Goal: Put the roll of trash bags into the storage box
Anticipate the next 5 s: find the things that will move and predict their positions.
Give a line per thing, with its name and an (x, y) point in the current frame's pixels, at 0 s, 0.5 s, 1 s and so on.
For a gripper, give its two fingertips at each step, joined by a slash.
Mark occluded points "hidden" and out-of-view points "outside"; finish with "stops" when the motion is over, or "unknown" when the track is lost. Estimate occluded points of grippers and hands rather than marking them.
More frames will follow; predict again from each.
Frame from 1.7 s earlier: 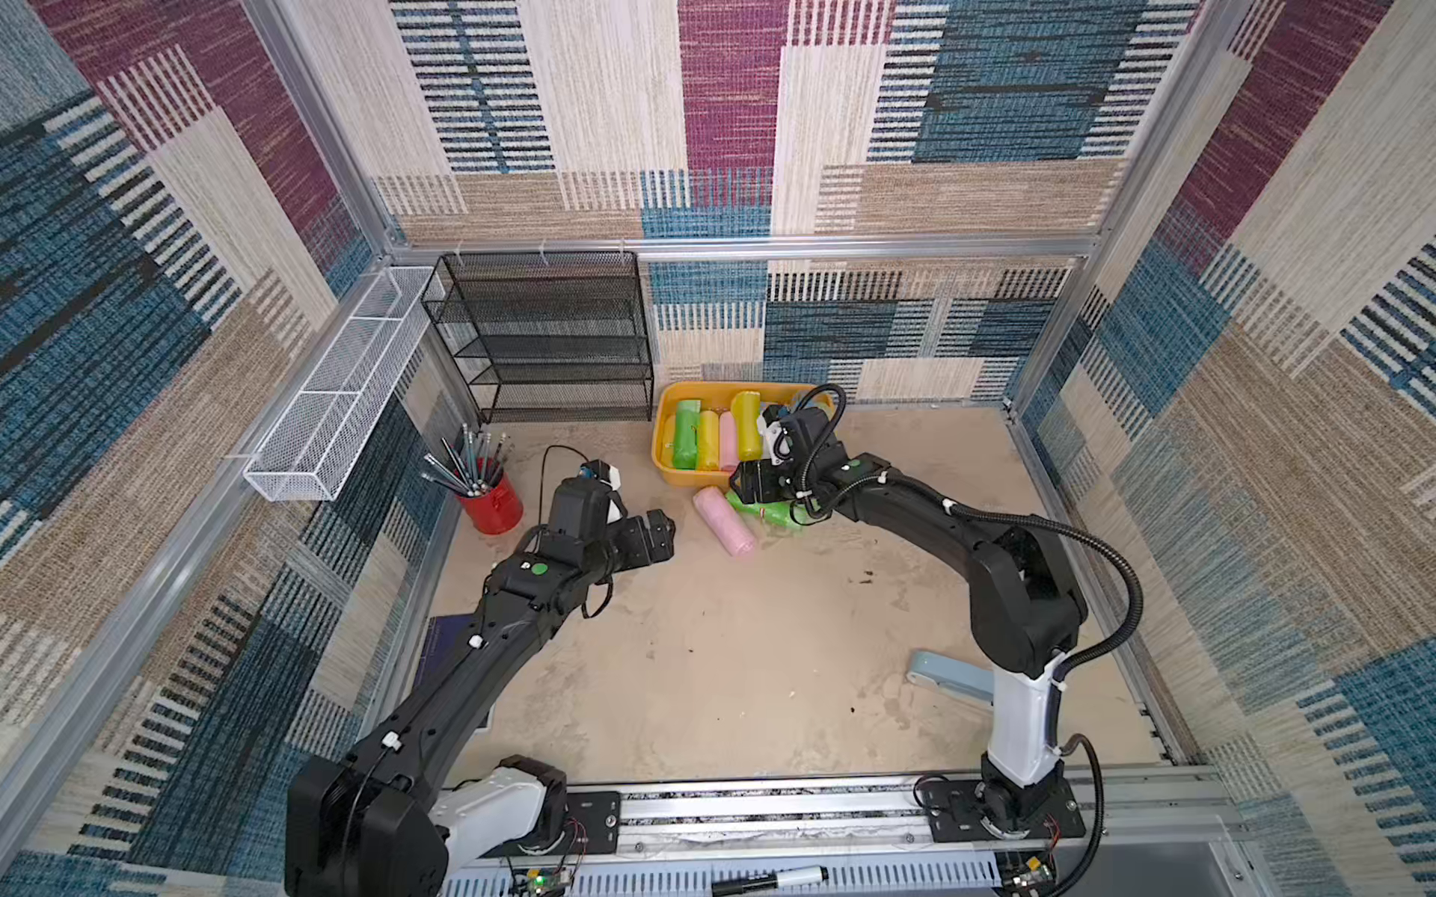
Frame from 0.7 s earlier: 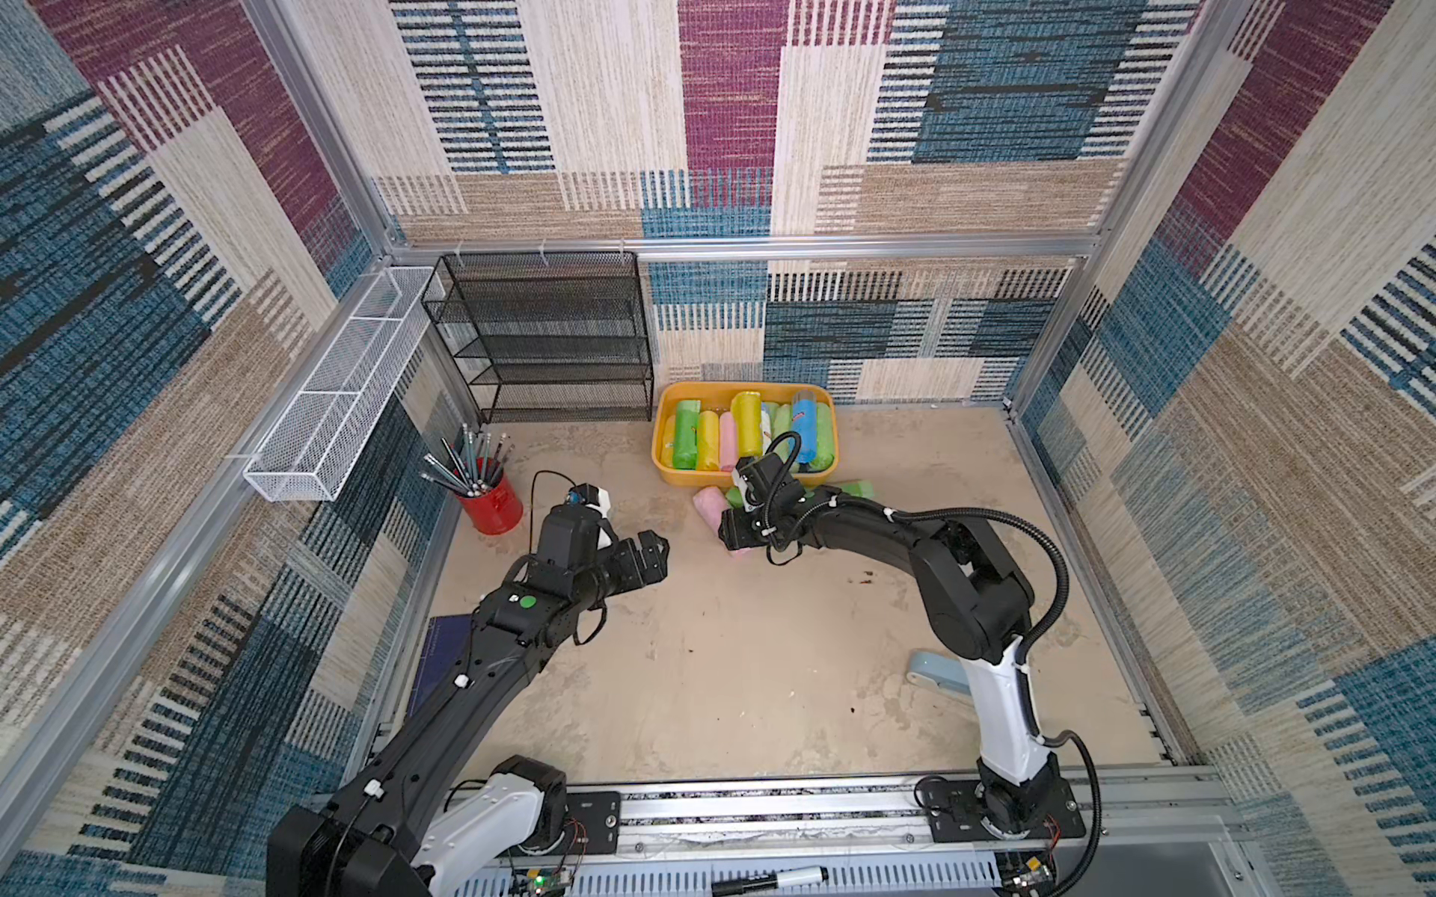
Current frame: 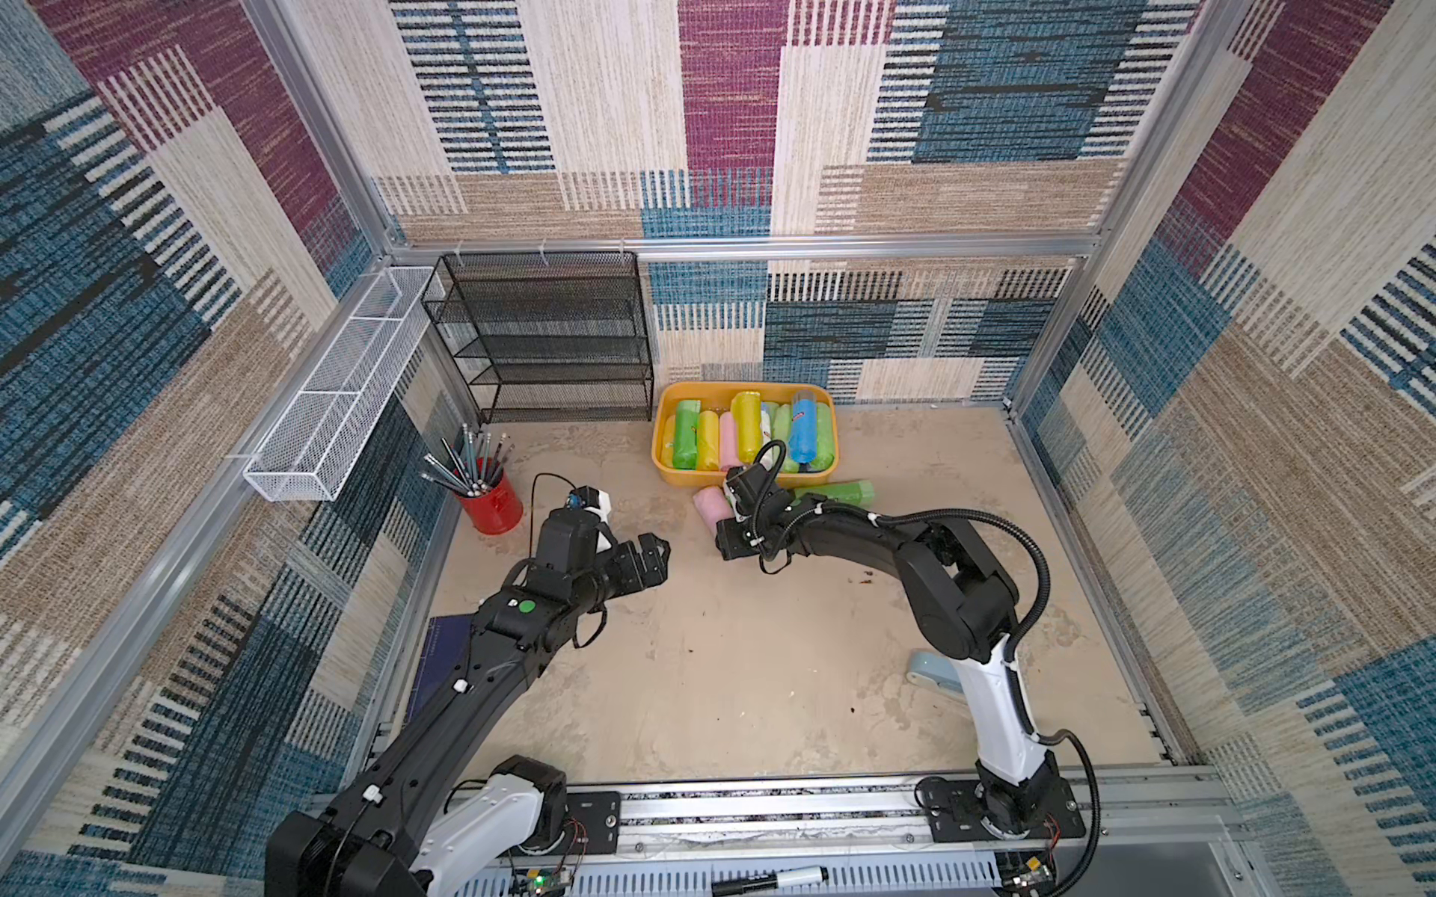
pink trash bag roll: (722, 520) (725, 521) (729, 521) (747, 496) (781, 420) (777, 406) (771, 410) (774, 422) stops
robot's left gripper: (615, 562)/(668, 547) (605, 565)/(659, 550) (595, 570)/(649, 554) (594, 573)/(649, 557) (608, 571)/(662, 558) (609, 553)/(662, 538) (610, 531)/(663, 513) stops
robot's right gripper: (717, 543)/(744, 538) (726, 549)/(742, 546) (728, 549)/(744, 548) (740, 529)/(756, 531) (775, 445)/(791, 449) (768, 431)/(784, 434) (762, 429)/(778, 433) (755, 418)/(803, 425) (773, 464)/(822, 455) (768, 497)/(804, 482) (767, 517)/(801, 502)

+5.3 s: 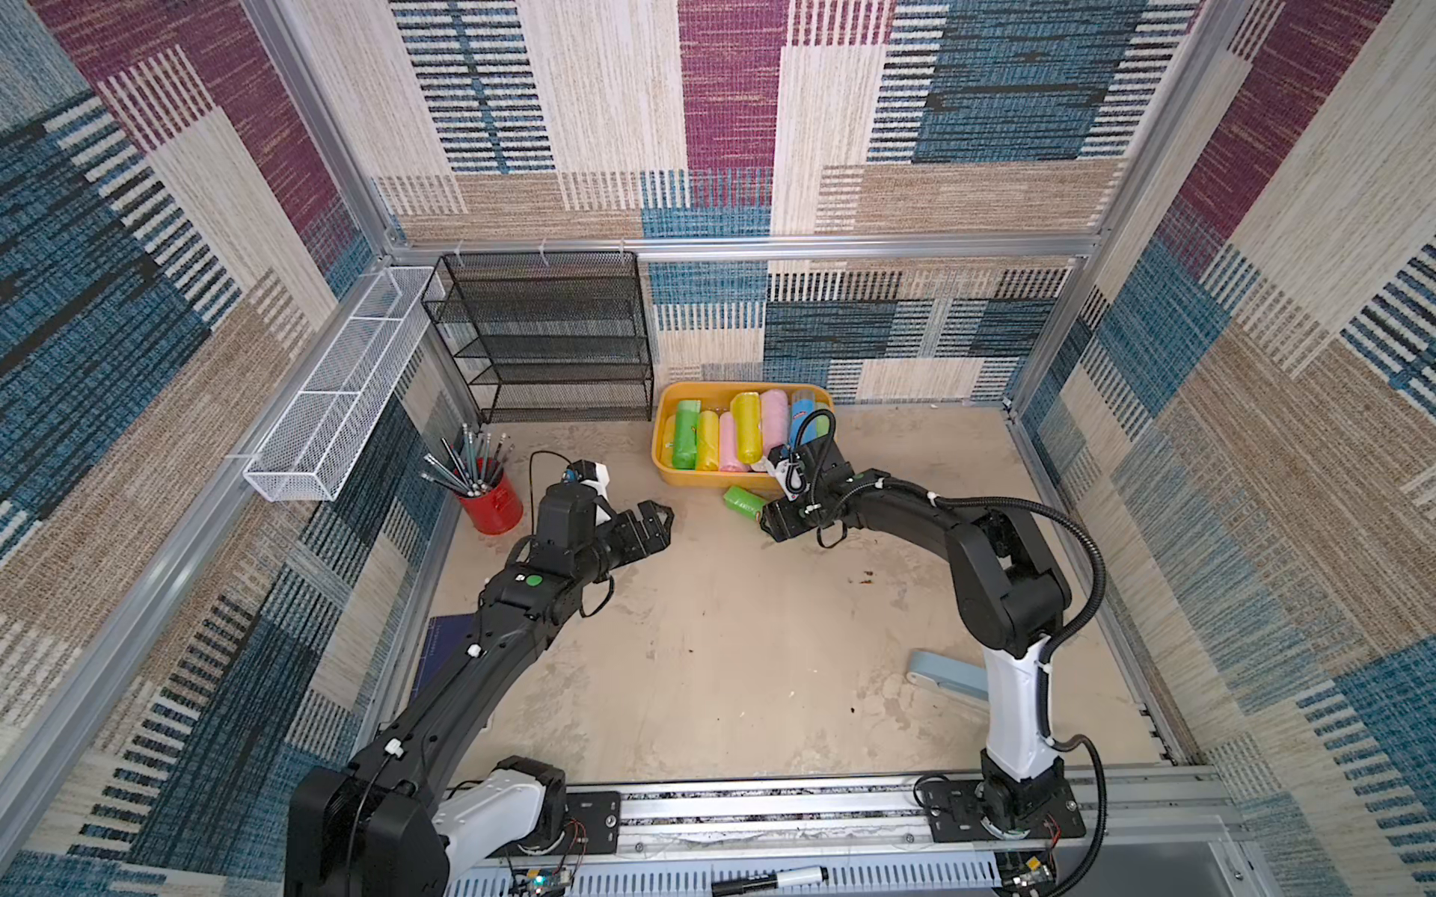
green trash bag roll: (763, 509) (749, 514) (743, 514) (737, 506) (731, 483) (727, 456) (752, 428) (763, 417) (747, 404) (738, 404) (722, 401)
robot's right gripper: (761, 525)/(792, 512) (747, 540)/(771, 528) (748, 538)/(760, 532) (742, 538)/(754, 533) (730, 510)/(743, 506) (729, 490)/(741, 486) (752, 462)/(764, 462) (757, 447)/(768, 450) (739, 430)/(749, 434) (730, 429)/(739, 434) (718, 424)/(729, 428)

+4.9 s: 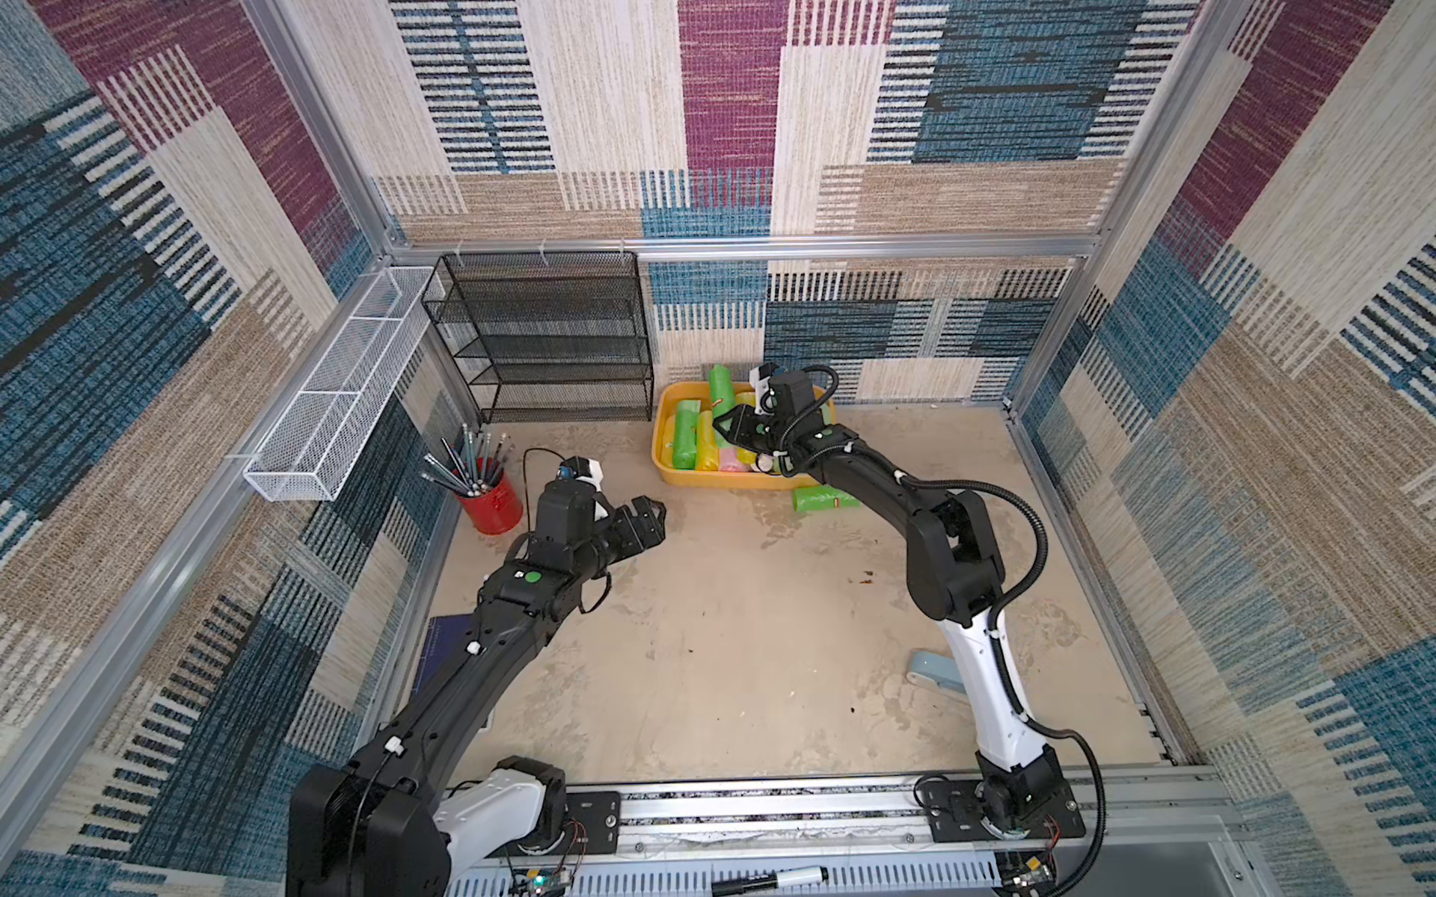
robot's left gripper: (616, 527)/(663, 508) (615, 530)/(662, 511) (614, 530)/(662, 511) (624, 528)/(670, 510) (646, 527)/(691, 511) stops
robot's right gripper: (717, 421)/(727, 425) (714, 431)/(727, 436) (709, 414)/(738, 424) (769, 424)/(818, 434) (853, 468)/(904, 481) (845, 460)/(893, 472) (850, 469)/(899, 474) (847, 494)/(894, 498) (812, 509)/(855, 509) (800, 505)/(843, 492) (801, 506)/(843, 485)

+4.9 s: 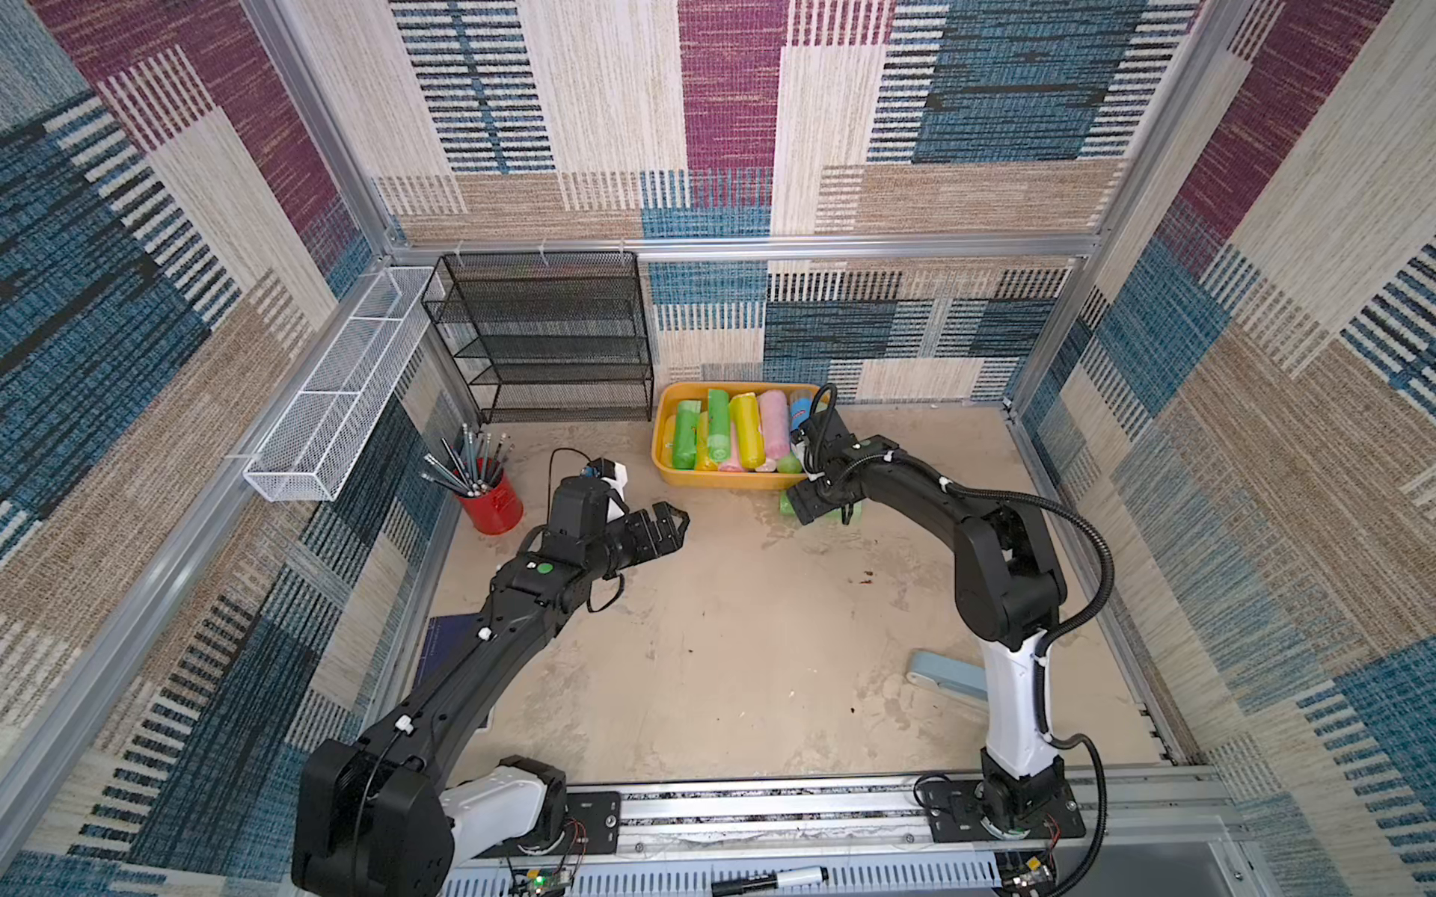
green trash bag roll: (819, 507) (819, 507) (819, 507) (816, 509) (813, 511) (811, 519) (795, 484) (779, 422) (796, 383) (792, 398) (792, 404)
robot's right gripper: (801, 508)/(842, 488) (798, 512)/(838, 486) (803, 518)/(837, 493) (797, 524)/(827, 501) (802, 519)/(830, 498) (807, 536)/(824, 523) (785, 506)/(804, 498) (776, 415)/(793, 410) (787, 382)/(800, 385) (783, 397)/(800, 404) (784, 384)/(821, 396)

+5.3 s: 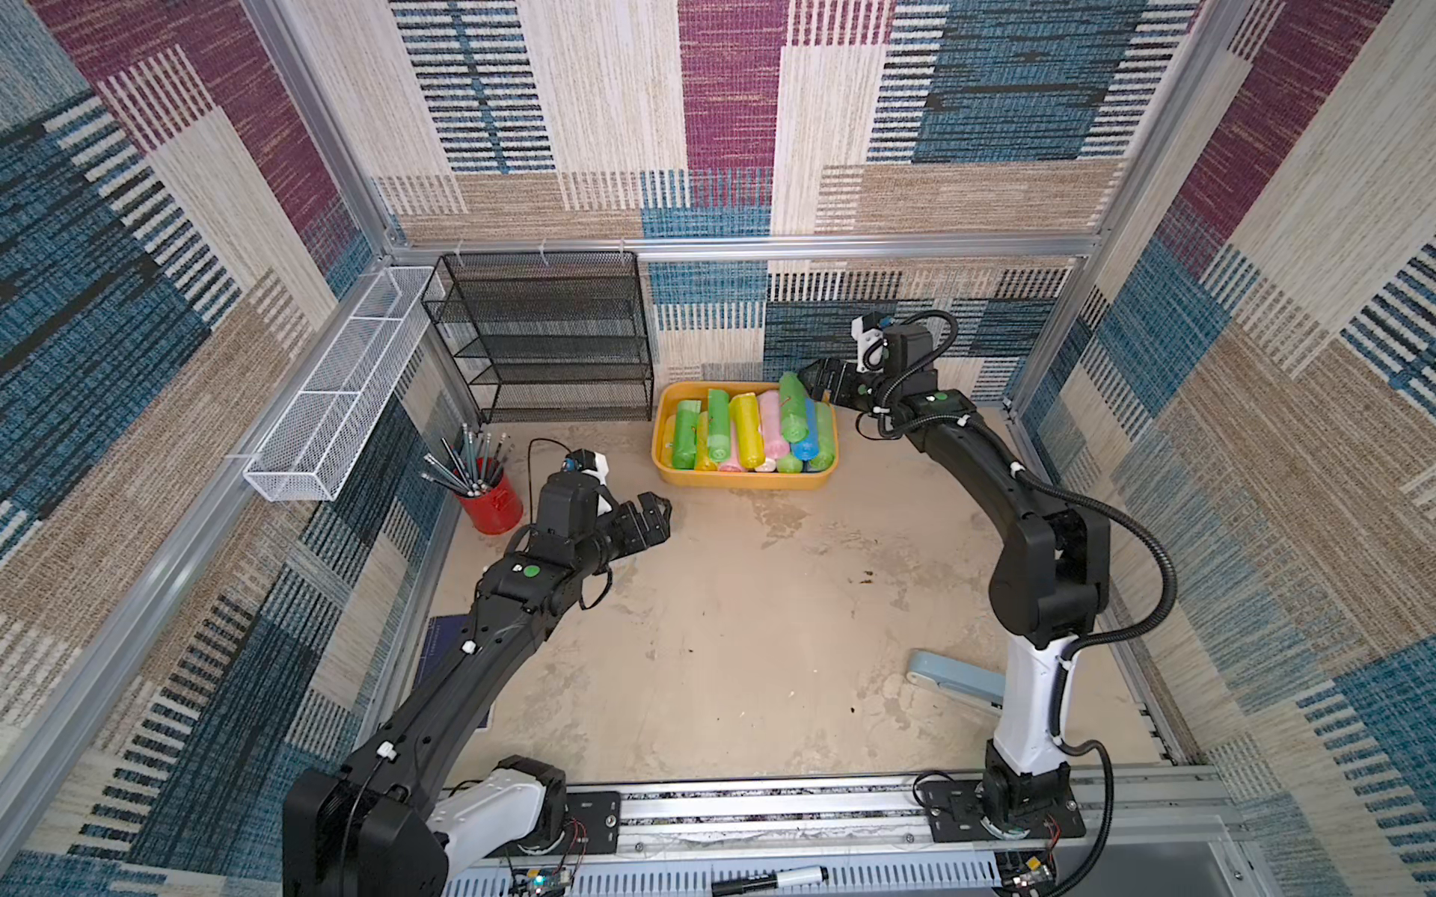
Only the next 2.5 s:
robot's left gripper: (617, 523)/(668, 505) (556, 529)/(614, 515) (534, 544)/(591, 540) stops
robot's right gripper: (800, 373)/(841, 383) (862, 440)/(911, 449) (904, 448)/(961, 461) (949, 501)/(1008, 522) (974, 512)/(1033, 540) (935, 517)/(994, 524)

